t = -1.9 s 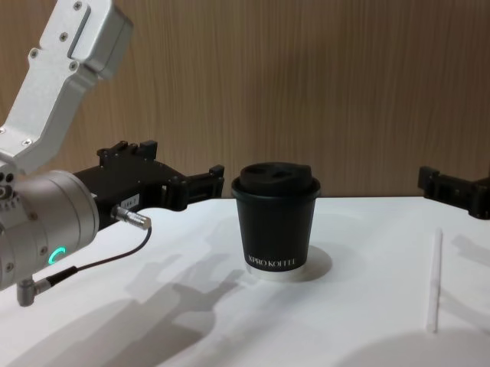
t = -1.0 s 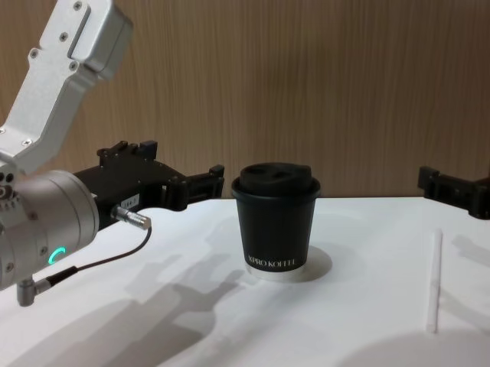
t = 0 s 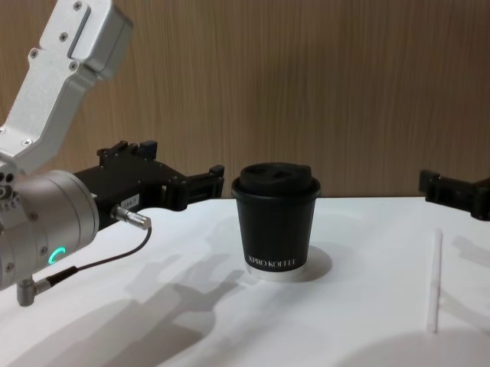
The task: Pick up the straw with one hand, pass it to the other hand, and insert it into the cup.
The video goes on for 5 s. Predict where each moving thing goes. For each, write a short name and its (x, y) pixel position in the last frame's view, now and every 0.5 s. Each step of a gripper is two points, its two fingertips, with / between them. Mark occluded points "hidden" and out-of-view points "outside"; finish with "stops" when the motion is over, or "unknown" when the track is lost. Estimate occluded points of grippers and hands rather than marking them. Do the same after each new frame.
white straw: (435, 281) (435, 281) (435, 281) (435, 281) (435, 281) (435, 281) (435, 281) (435, 281) (412, 275) (400, 266) (413, 223)
right gripper: (425, 183)/(488, 164) (427, 213)/(488, 190) (426, 236)/(488, 214) (424, 256)/(488, 235) (418, 272)/(487, 253) (413, 286)/(483, 268) (411, 295)/(475, 277) (418, 296)/(462, 283) (428, 299)/(452, 292) (438, 293)/(450, 289) (450, 249)/(462, 247)

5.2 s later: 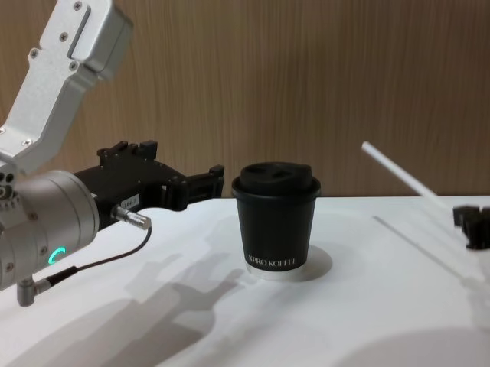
white straw: (419, 187) (421, 93) (423, 19) (432, 8) (400, 3) (360, 3) (348, 4) (345, 5) stops
left gripper: (219, 180)/(151, 151) (219, 180)/(151, 151) (219, 180)/(151, 151) (219, 180)/(151, 151) (219, 180)/(151, 151) (219, 180)/(151, 151) (221, 140)/(153, 119) (225, 72)/(156, 65) (228, 4)/(159, 12) outside outside
right gripper: (457, 218)/(469, 216) (462, 128)/(475, 125) (454, 46)/(466, 43) (431, 13)/(442, 12) (382, 0)/(392, 0) (343, 0)/(354, 0) (334, 0)/(345, 0) (332, 0)/(343, 0) stops

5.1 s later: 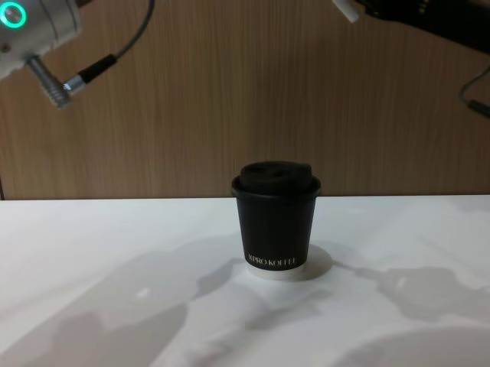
white straw: (342, 5) (342, 5) (342, 5) (342, 5) (342, 5) (342, 5) (342, 5) (332, 5) (317, 5) (288, 9) (258, 24)
right gripper: (330, 0)/(341, 0) (330, 0)/(341, 0) (330, 0)/(341, 0) (330, 0)/(341, 0) (330, 0)/(341, 0) (330, 0)/(341, 0) (330, 0)/(341, 0) (325, 0)/(343, 0) (315, 0)/(346, 0) (309, 0)/(347, 0) (309, 0)/(346, 0)

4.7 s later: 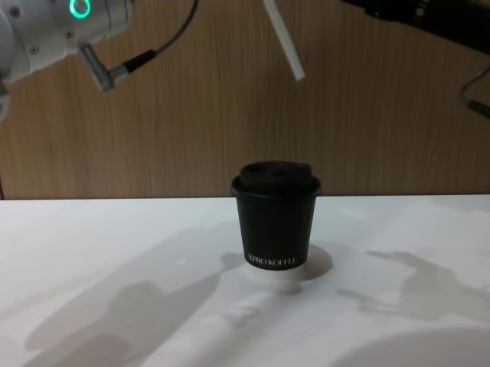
white straw: (273, 11) (248, 33) (237, 57) (237, 63) (239, 69) (244, 75) (244, 78) (243, 80) (243, 86) (245, 99) (243, 123)
left gripper: outside (240, 0)/(230, 0) (237, 3)/(227, 5) (241, 13)/(230, 15) (245, 23)/(234, 25) (250, 32)/(239, 34) (251, 35)/(240, 37) (250, 36)/(239, 38) (250, 42)/(240, 44) (253, 57)/(242, 58) (262, 67)/(240, 68)

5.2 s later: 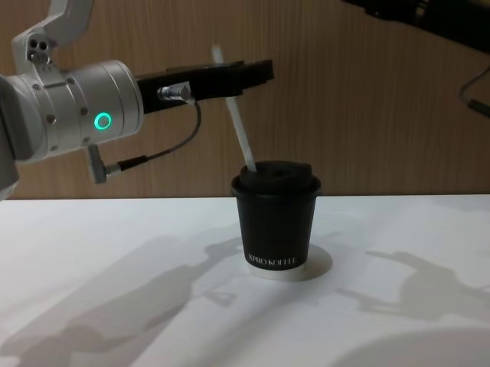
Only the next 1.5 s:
white straw: (241, 135) (245, 153) stops
left gripper: (268, 70)/(238, 70) (273, 76)/(208, 80) (265, 85)/(202, 88) (257, 95)/(196, 96)

